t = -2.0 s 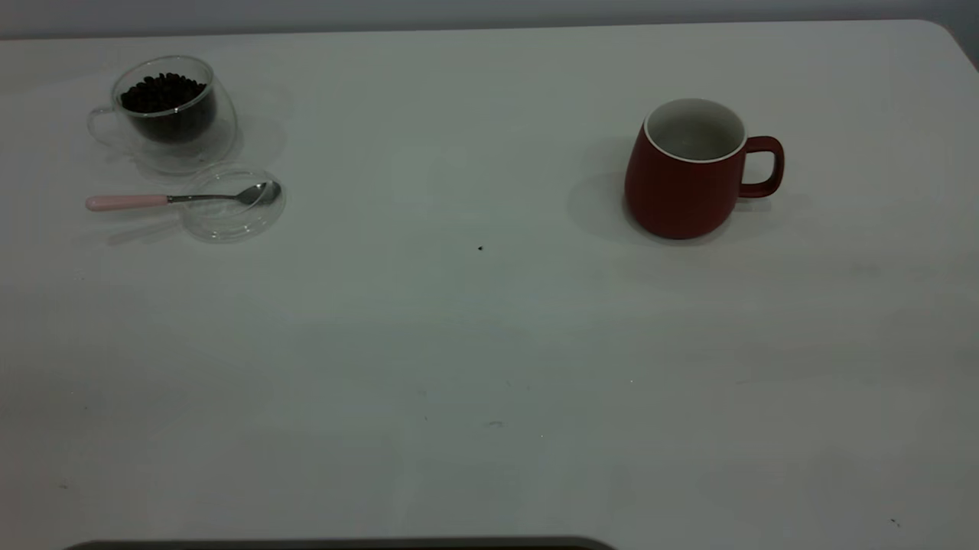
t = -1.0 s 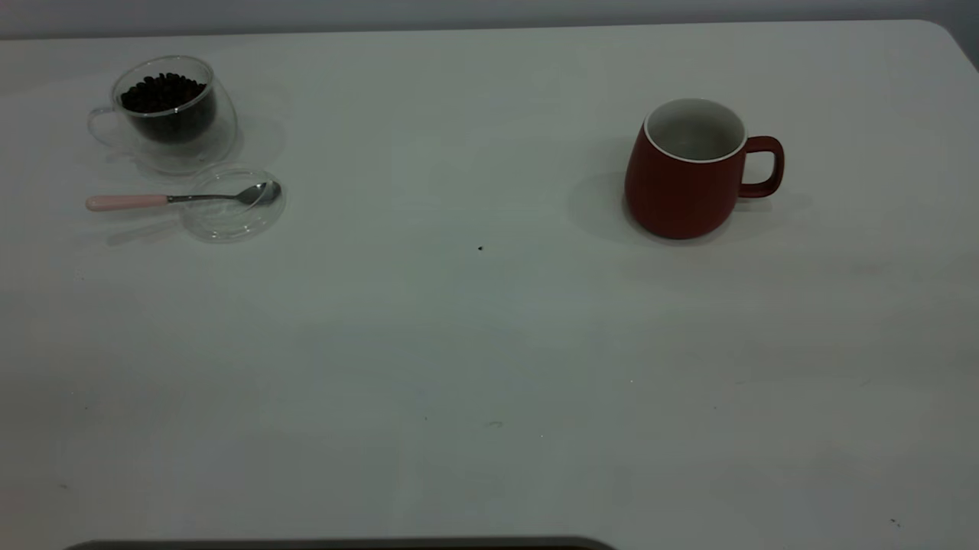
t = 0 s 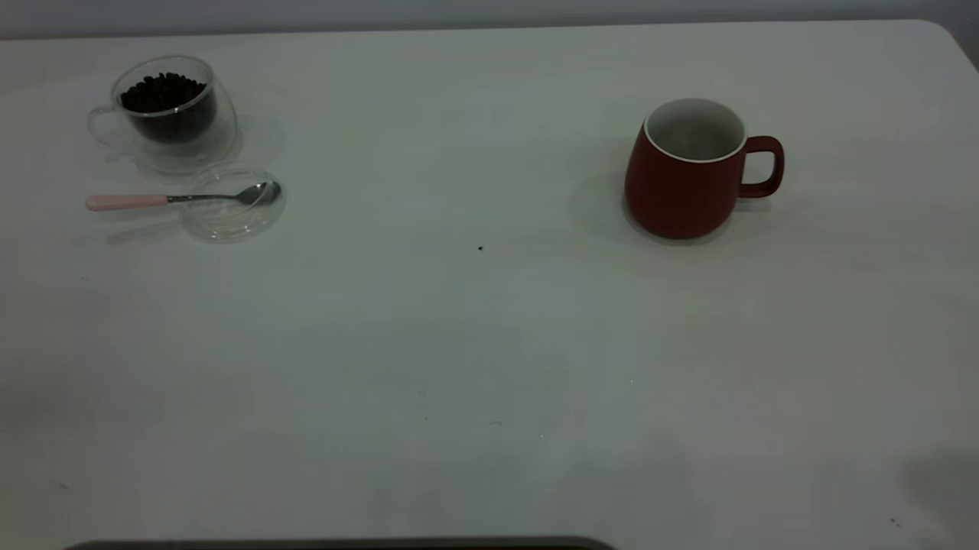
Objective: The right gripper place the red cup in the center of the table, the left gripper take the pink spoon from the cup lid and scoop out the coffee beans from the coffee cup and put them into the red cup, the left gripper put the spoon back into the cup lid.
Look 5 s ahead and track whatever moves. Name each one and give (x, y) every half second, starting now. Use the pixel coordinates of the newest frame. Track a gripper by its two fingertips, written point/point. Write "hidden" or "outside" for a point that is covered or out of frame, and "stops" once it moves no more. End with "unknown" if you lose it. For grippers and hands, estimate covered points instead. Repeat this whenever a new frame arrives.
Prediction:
red cup: (696, 168) (696, 168) (696, 168) (696, 168) (587, 165) (477, 166) stops
robot's right gripper: outside (927, 65)/(972, 15) (838, 149)/(843, 98) (763, 193)/(771, 147) (636, 196)/(644, 149) (514, 186)/(526, 138) (628, 56)/(676, 56) outside outside outside outside

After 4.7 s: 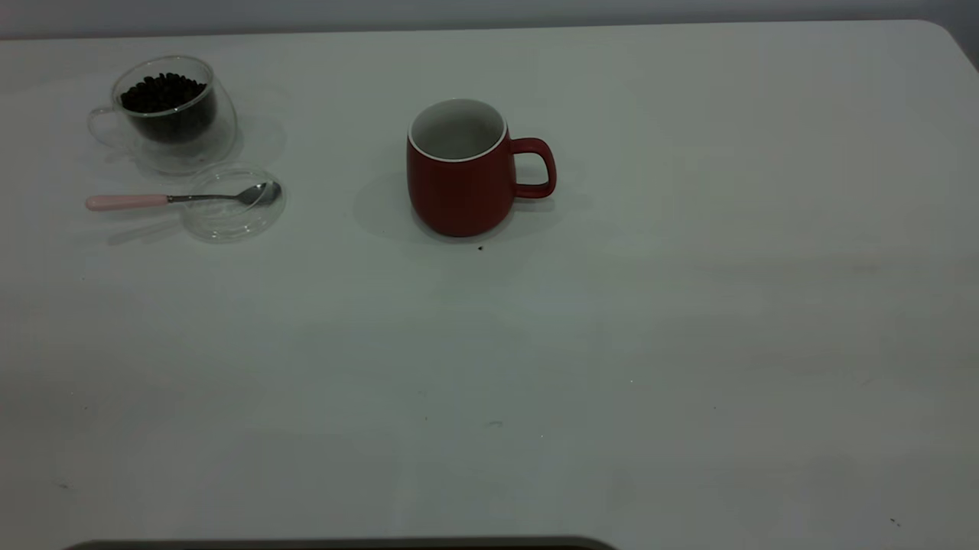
robot's left gripper: outside outside outside outside outside outside outside/(18, 179) (87, 248)/(108, 209) (135, 254)/(158, 219) (142, 241)/(157, 216) (144, 212)/(147, 204)

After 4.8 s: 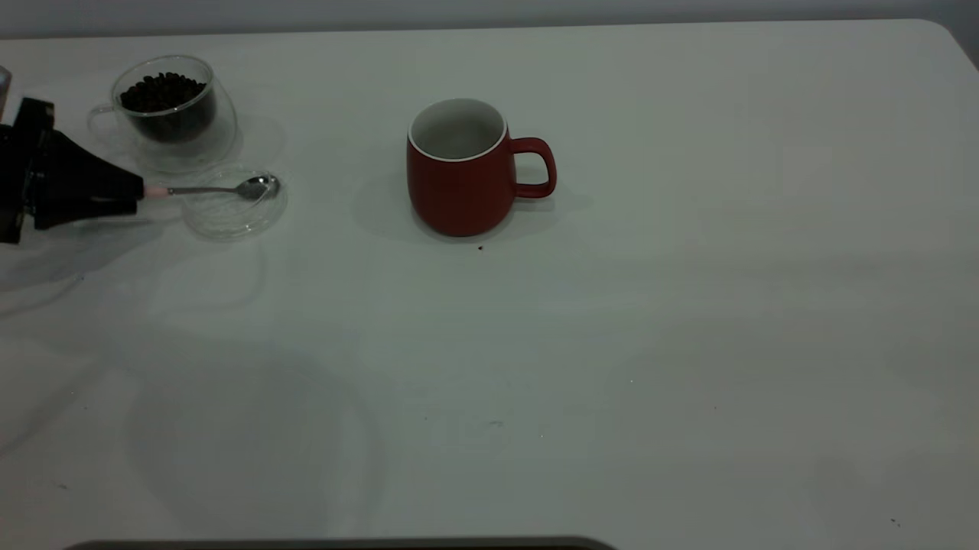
pink-handled spoon: (184, 191) (167, 169) (125, 58) (101, 72) (77, 86) (81, 90) (84, 93) (83, 96) (82, 100) (81, 103) (74, 90)
robot's left gripper: (151, 223)/(155, 213) (124, 195)/(126, 186) (69, 80)/(70, 71) outside (24, 116)/(26, 107) (48, 115)/(51, 107) (49, 118)/(52, 110) (67, 136)/(69, 126) (70, 134)/(72, 124) (47, 135)/(48, 124) (29, 130)/(29, 118)

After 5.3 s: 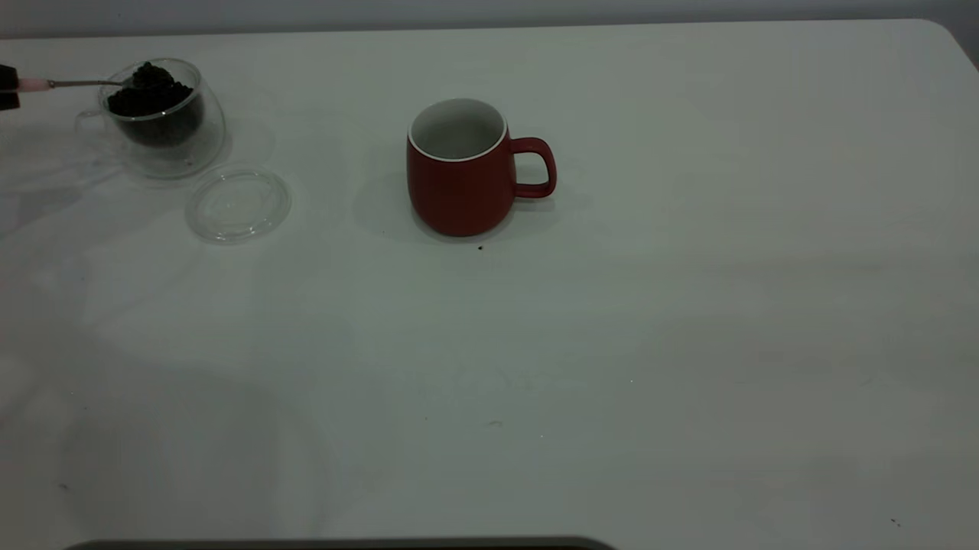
pink-handled spoon: (70, 82) (72, 82) (102, 71) (133, 60) (196, 60) (264, 63) (324, 67) (358, 82) (368, 95) (370, 98) (375, 71)
robot's left gripper: (29, 117)/(28, 105) (29, 117)/(28, 105) (45, 113)/(44, 101) (90, 95)/(90, 82) (163, 90)/(164, 78) (233, 91)/(234, 79) (293, 91)/(295, 79) (323, 97)/(326, 85) (327, 117)/(330, 106) (333, 116)/(335, 109) (335, 102)/(336, 103)

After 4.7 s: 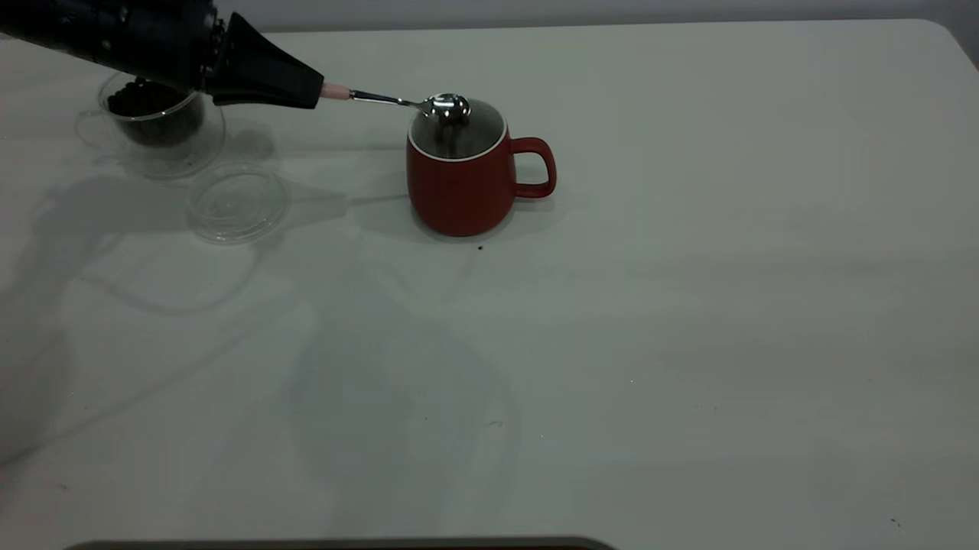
pink-handled spoon: (370, 98) (377, 56) (384, 13) (188, 24) (101, 152) (145, 184) (165, 198) (168, 198) (187, 203) stops
robot's left gripper: (332, 116)/(334, 113) (339, 81)/(340, 81) (287, 8)/(288, 1) (102, 15)/(106, 5) (43, 177)/(47, 167) (105, 214)/(107, 205) (129, 226)/(131, 216) (128, 233)/(132, 216) (120, 242)/(129, 206) outside outside

